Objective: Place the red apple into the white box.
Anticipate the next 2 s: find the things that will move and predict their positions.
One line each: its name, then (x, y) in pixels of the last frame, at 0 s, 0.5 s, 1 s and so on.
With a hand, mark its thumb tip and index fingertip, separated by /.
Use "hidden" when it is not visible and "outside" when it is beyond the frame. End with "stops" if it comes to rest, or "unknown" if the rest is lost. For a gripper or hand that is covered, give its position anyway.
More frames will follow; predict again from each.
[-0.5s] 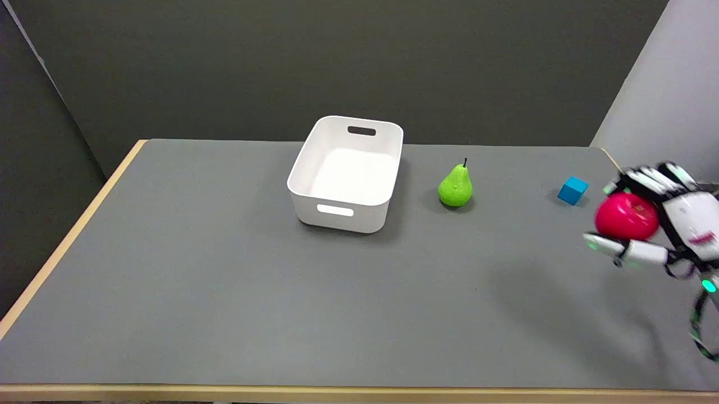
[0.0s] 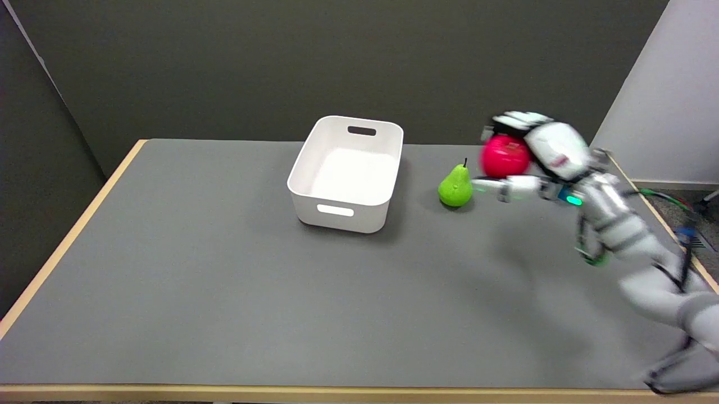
red apple: (506, 157) (450, 149) (395, 141) (351, 135) (353, 136)
five-fingered robot hand: (474, 184)/(484, 135) (423, 176)/(431, 126) (371, 167)/(377, 117) (330, 159)/(335, 108) (330, 151)/(335, 97)

